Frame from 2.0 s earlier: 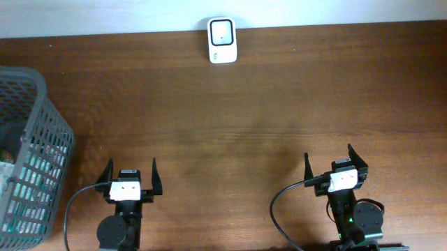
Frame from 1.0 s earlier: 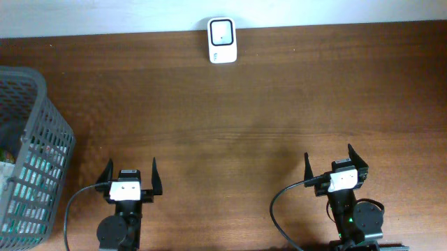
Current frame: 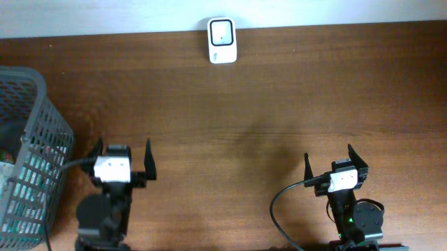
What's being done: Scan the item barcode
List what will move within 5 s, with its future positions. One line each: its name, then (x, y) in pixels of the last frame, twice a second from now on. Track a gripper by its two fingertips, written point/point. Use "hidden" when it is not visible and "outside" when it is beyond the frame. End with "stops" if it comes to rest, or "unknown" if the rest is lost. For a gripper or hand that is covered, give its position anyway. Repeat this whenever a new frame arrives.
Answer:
white tube with gold cap: (4, 178) (4, 178) hidden (4, 178) (4, 178) (4, 178) hidden hidden hidden (4, 134) (157, 117)
jar with green lid: (4, 155) (4, 155) hidden (4, 155) (4, 155) (4, 155) (5, 153) (6, 148) stops
robot's left gripper: (102, 141)/(147, 141) (119, 90)/(162, 97) outside/(28, 81) outside outside outside outside outside outside outside (174, 89)/(174, 89)

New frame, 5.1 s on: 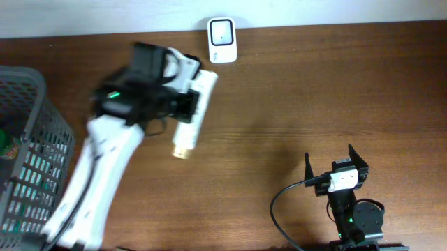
white tube with gold cap: (195, 113) (265, 136) (262, 136) stops
jar with green lid: (6, 145) (6, 145) (6, 145) (6, 145) (6, 145) (6, 145) (6, 145) (48, 122) (117, 83) (205, 114) (234, 129)
robot's left gripper: (196, 97)/(196, 97) (265, 121)/(267, 121) (163, 81)/(197, 81) outside outside outside outside outside (69, 63)/(98, 56) (204, 111)/(224, 115) (222, 114)/(250, 124)

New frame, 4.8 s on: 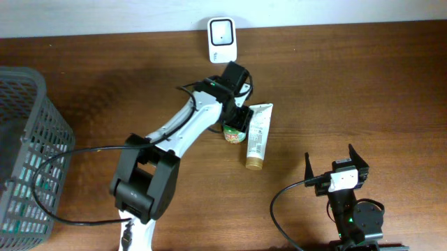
light teal packet: hidden hidden hidden hidden (1, 155) (3, 155) (25, 84) (127, 107) (194, 129) (200, 137) (206, 145)
robot's left gripper: (225, 116)/(247, 123) (192, 80)/(227, 86) outside outside/(29, 156) (22, 180)/(34, 170) (17, 165)/(17, 165) (21, 80)/(21, 80) (157, 100)/(157, 100) (201, 145)/(204, 146) (174, 113)/(203, 116) (26, 94)/(66, 80)

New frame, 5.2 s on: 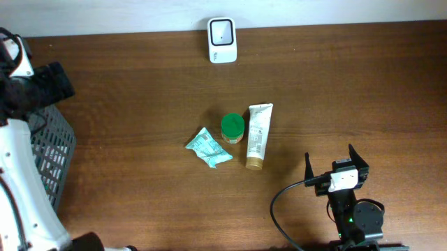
small orange packet: hidden hidden hidden hidden hidden hidden hidden (67, 85) (119, 109) (171, 134) (182, 139)
robot's left gripper: (22, 98)/(63, 81) outside/(14, 88) outside outside outside outside outside (139, 101)/(139, 101) (188, 140)/(188, 140) (160, 125)/(192, 127) (152, 101)/(188, 103)

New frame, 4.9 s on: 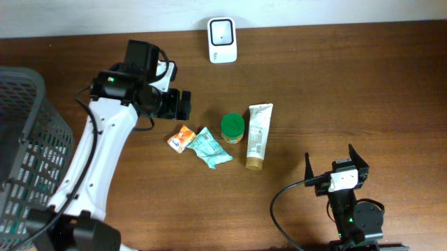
robot's left gripper: (153, 104)/(189, 106) (130, 96)/(168, 96) (121, 103)/(160, 101) (126, 103)/(164, 101) (126, 103)/(163, 100) (126, 102)/(163, 100) (112, 81)/(153, 82) (90, 78)/(133, 76) (80, 83)/(122, 81) outside outside/(6, 153)

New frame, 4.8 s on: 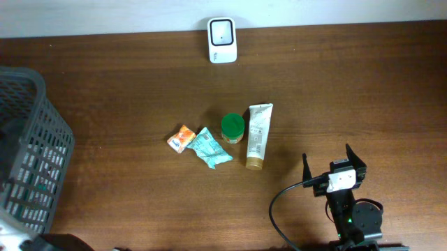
light teal packet: (209, 148) (209, 148) (209, 148) (209, 148) (209, 148) (209, 148) (209, 148) (209, 148) (209, 148) (209, 148) (223, 151)
small orange packet: (182, 139) (182, 139) (182, 139) (182, 139) (182, 139) (182, 139) (182, 139) (182, 139) (182, 139) (182, 139) (200, 139)
large green and white 3M bag: (29, 188) (29, 188) (29, 188) (29, 188) (22, 178) (9, 161) (2, 149) (66, 139) (132, 131) (142, 136) (174, 142)
robot's left gripper: outside outside/(16, 162) outside/(28, 170) (4, 196)/(35, 175) (17, 185)/(17, 185) outside outside (36, 93)/(36, 93) (124, 125)/(124, 125) (130, 132)/(130, 132) (164, 133)/(164, 133)

